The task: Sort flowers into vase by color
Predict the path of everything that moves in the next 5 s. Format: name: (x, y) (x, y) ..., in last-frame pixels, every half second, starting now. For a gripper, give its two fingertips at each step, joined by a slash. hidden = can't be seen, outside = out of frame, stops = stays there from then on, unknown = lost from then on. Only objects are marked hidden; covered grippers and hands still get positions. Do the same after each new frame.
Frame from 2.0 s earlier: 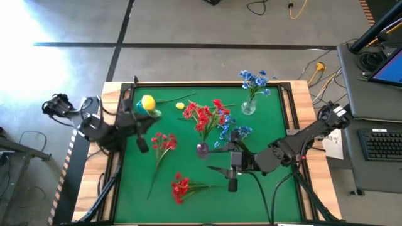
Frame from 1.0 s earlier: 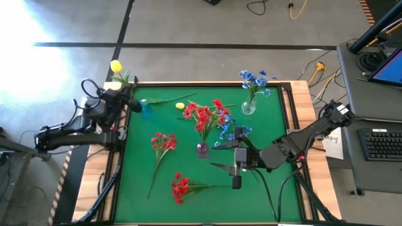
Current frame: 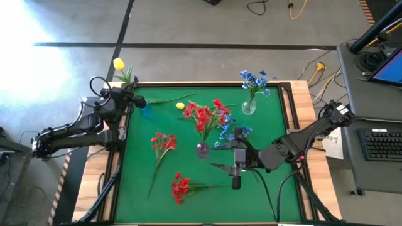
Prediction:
yellow tulip: (128, 80) (129, 80) (129, 82) (133, 88) (140, 84) stops
robot's left gripper: (133, 82)/(133, 82) (134, 83)/(134, 83) (133, 84)/(134, 84) (132, 85)/(136, 86) (130, 87)/(138, 88) (136, 93)/(143, 96) (153, 110)/(158, 116) (153, 137)/(158, 143) (149, 156)/(157, 162) (152, 162)/(162, 169) (155, 164)/(159, 167)
robot's right gripper: (211, 162)/(212, 149) (211, 162)/(212, 149) (211, 162)/(212, 149) (211, 162)/(212, 149) (211, 162)/(212, 149) (216, 160)/(217, 148) (226, 161)/(227, 150) (230, 171)/(229, 160) stops

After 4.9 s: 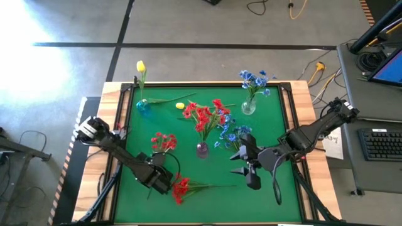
red flower bunch: (161, 155) (165, 157) (171, 167) (185, 173) (200, 172) (204, 168) (208, 163) (211, 163) (211, 157) (208, 146) (205, 136)
robot's left gripper: (154, 164)/(160, 167) (151, 161)/(151, 161) (150, 175)/(150, 175) (174, 178)/(174, 178) (188, 175)/(188, 175) (192, 170)/(192, 170) (198, 167)/(198, 167) (202, 167)/(202, 167) (201, 163)/(202, 168) (192, 154)/(195, 166) (184, 147)/(187, 159)
robot's right gripper: (231, 171)/(230, 160) (231, 171)/(230, 160) (231, 171)/(230, 160) (219, 166)/(219, 155) (201, 175)/(201, 163) (197, 177)/(197, 164) (195, 172)/(195, 160) (194, 167)/(193, 162) (194, 164)/(194, 164) (199, 144)/(199, 143) (198, 136)/(198, 136)

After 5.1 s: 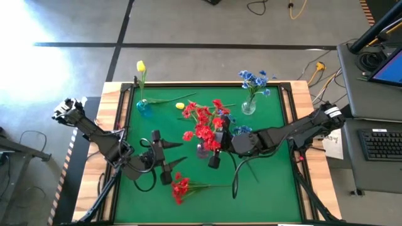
red flower bunch: (205, 136) (204, 132) (204, 129) (205, 131) (205, 132) (202, 135) (200, 139) (197, 141) stops
robot's left gripper: (183, 145)/(187, 157) (183, 145)/(186, 156) (183, 145)/(186, 156) (183, 145)/(186, 156) (183, 145)/(186, 156) (182, 145)/(186, 156) (181, 145)/(185, 156) (178, 147)/(181, 158) (169, 143)/(172, 156) (168, 143)/(171, 155) (168, 140)/(172, 152)
robot's right gripper: (198, 136)/(198, 136) (198, 134)/(198, 134) (198, 133)/(198, 133) (199, 134)/(199, 134) (199, 135)/(200, 132) (200, 140)/(204, 131) (206, 146)/(211, 133) (223, 153)/(228, 142) (234, 156)/(242, 147) (241, 156)/(249, 150) (239, 157)/(246, 151)

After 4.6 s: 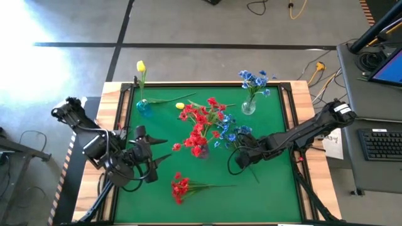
blue flower bunch: (239, 146) (238, 146) (237, 146) (236, 136) (245, 116) (250, 102) (250, 94) (249, 86) (253, 80) (261, 76) (264, 73)
robot's right gripper: (240, 156)/(247, 150) (239, 157)/(245, 151) (241, 155)/(242, 154) (239, 151)/(239, 151) (245, 123)/(245, 122) (251, 112)/(251, 112) (244, 106)/(244, 106) (241, 88)/(241, 87) (252, 85)/(253, 85) (259, 82)/(260, 82) (258, 78)/(259, 78)

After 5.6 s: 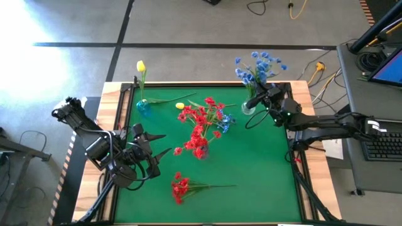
blue flower bunch: (261, 74) (258, 80) (259, 87) (254, 90) stops
clear glass vase: (249, 105) (249, 105) (247, 106) (239, 109) stops
robot's left gripper: (166, 136)/(171, 148) (166, 136)/(171, 147) (166, 136)/(171, 147) (166, 136)/(171, 148) (166, 136)/(171, 148) (166, 136)/(171, 148) (166, 136)/(171, 148) (166, 136)/(171, 148) (168, 151)/(171, 162) (165, 157)/(167, 169) (164, 167)/(164, 179)
robot's right gripper: (255, 80)/(256, 80) (252, 83)/(257, 81) (254, 88)/(262, 84) (254, 92)/(263, 87) (255, 92)/(265, 87) (257, 93)/(267, 88) (257, 91)/(267, 86) (261, 84)/(270, 79) (252, 101)/(255, 93) (250, 138)/(250, 128) (241, 165)/(243, 152)

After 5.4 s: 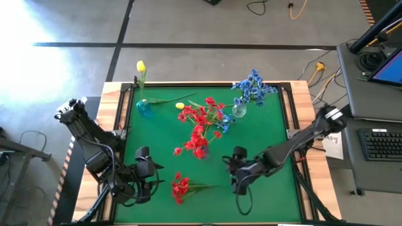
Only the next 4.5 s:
robot's left gripper: (163, 169)/(164, 181) (163, 169)/(164, 181) (163, 169)/(164, 180) (162, 158)/(164, 169) (163, 154)/(165, 165) (164, 155)/(165, 166) (164, 155)/(165, 166) (164, 155)/(165, 166) (164, 155)/(166, 166) (167, 160)/(169, 172)
robot's right gripper: (225, 179)/(226, 167) (220, 181)/(221, 169) (228, 162)/(230, 152) (229, 160)/(231, 150) (224, 162)/(226, 152) (211, 186)/(210, 174) (207, 190)/(207, 180) (207, 185)/(207, 182) (209, 184)/(209, 184) (205, 188)/(204, 188)

